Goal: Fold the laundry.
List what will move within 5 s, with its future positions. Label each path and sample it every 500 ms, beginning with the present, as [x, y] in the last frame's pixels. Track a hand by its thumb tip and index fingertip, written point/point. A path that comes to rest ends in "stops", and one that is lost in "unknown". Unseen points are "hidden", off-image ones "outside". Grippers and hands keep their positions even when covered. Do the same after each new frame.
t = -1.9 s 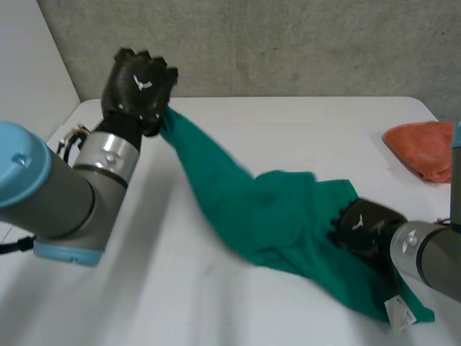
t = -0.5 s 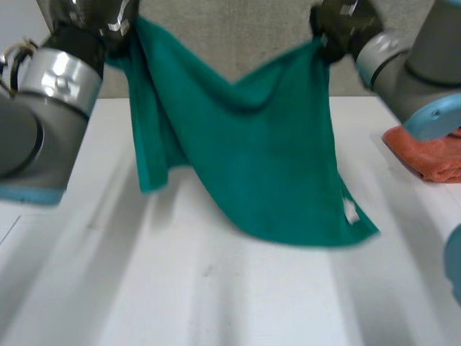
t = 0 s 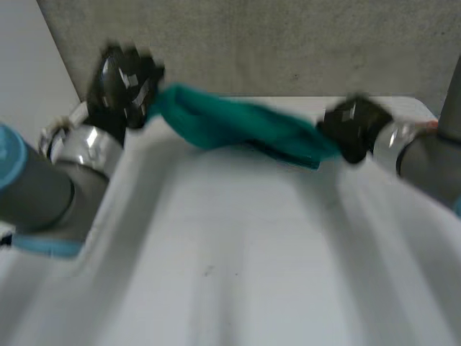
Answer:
green towel: [241, 126] [241, 191] [243, 192] [247, 193] [256, 193] [238, 166] [216, 148] [257, 192] [262, 144] [234, 73] [245, 172]
left robot hand: [142, 123]/[156, 95] [137, 207]/[156, 146] [146, 224]/[159, 182] [146, 210]/[155, 183] [133, 149]/[140, 130] [154, 97]/[164, 74] [115, 56]/[124, 30] [121, 130]/[131, 111] [124, 174]/[135, 160] [119, 128]/[127, 108] [103, 210]/[122, 187]
right robot hand: [344, 155]/[321, 131] [339, 241]/[317, 215] [345, 243]/[323, 215] [355, 244]/[331, 206] [372, 244]/[339, 185] [313, 268]/[298, 202] [346, 219]/[353, 187] [392, 195]/[379, 169] [419, 180]/[395, 159] [351, 130]/[339, 107] [384, 207]/[361, 182]

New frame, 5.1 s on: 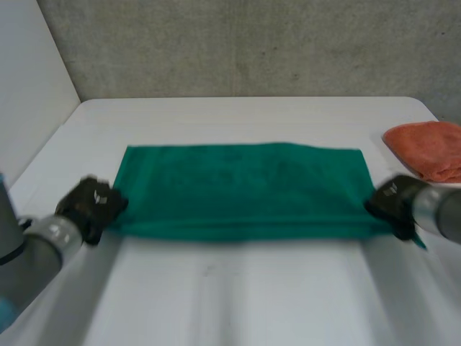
green towel: [249, 192] [264, 210] [265, 214] [264, 215] [298, 224] [284, 230] [261, 231] [262, 231] [261, 231] [269, 229] [262, 232]
left robot hand: [98, 238]/[120, 213] [135, 191]/[147, 171] [144, 191]/[158, 156] [146, 203]/[165, 148] [145, 203]/[166, 138] [146, 200]/[167, 133] [181, 212]/[209, 146] [197, 218]/[225, 151] [185, 216]/[208, 145] [181, 211]/[202, 139] [169, 203]/[188, 129]
right robot hand: [395, 232]/[369, 208] [390, 206]/[368, 182] [397, 214]/[379, 189] [407, 231]/[392, 204] outside [220, 270]/[177, 229] [304, 263]/[278, 227] [354, 262]/[339, 227] [344, 269]/[330, 231] [333, 238]/[313, 204] [235, 260]/[203, 224]

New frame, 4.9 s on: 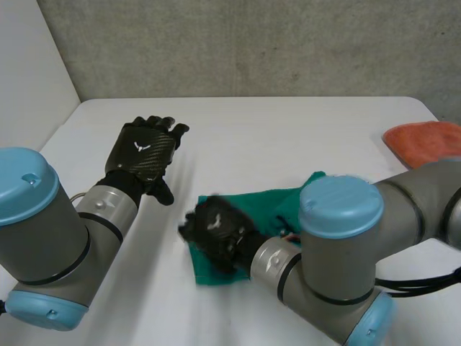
green towel: [263, 231] [258, 235] [247, 231] [238, 229] [238, 235] [236, 238] [236, 237] [239, 233] [256, 213] [274, 193] [354, 160]
left robot hand: [169, 202]/[187, 128] [173, 205]/[192, 131] [166, 201]/[184, 127] [170, 205]/[187, 131] [213, 237]/[233, 168] [209, 249]/[223, 184] [212, 191]/[237, 113] [209, 188]/[236, 107] [209, 189]/[236, 108] [209, 189]/[236, 109] [210, 192]/[236, 112]
right robot hand: [220, 267]/[183, 232] [298, 234]/[281, 190] [251, 241]/[227, 202] [223, 246]/[195, 206] [271, 238]/[251, 182] [271, 252]/[253, 195] [276, 253]/[254, 188] [254, 286]/[232, 227] [274, 250]/[256, 203] [293, 215]/[280, 180] [377, 170]/[364, 139]

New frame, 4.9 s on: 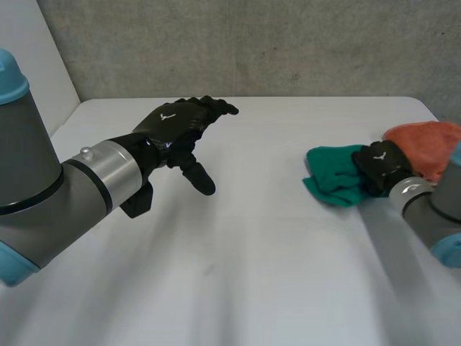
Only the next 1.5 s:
green towel: [344, 175] [394, 101] [428, 134] [431, 141]
left robot hand: [210, 192]/[236, 112] [208, 193]/[233, 114] [207, 197]/[230, 122] [205, 190]/[228, 110]
right robot hand: [369, 190]/[355, 159] [412, 92]/[398, 62] [449, 149]/[444, 115] outside

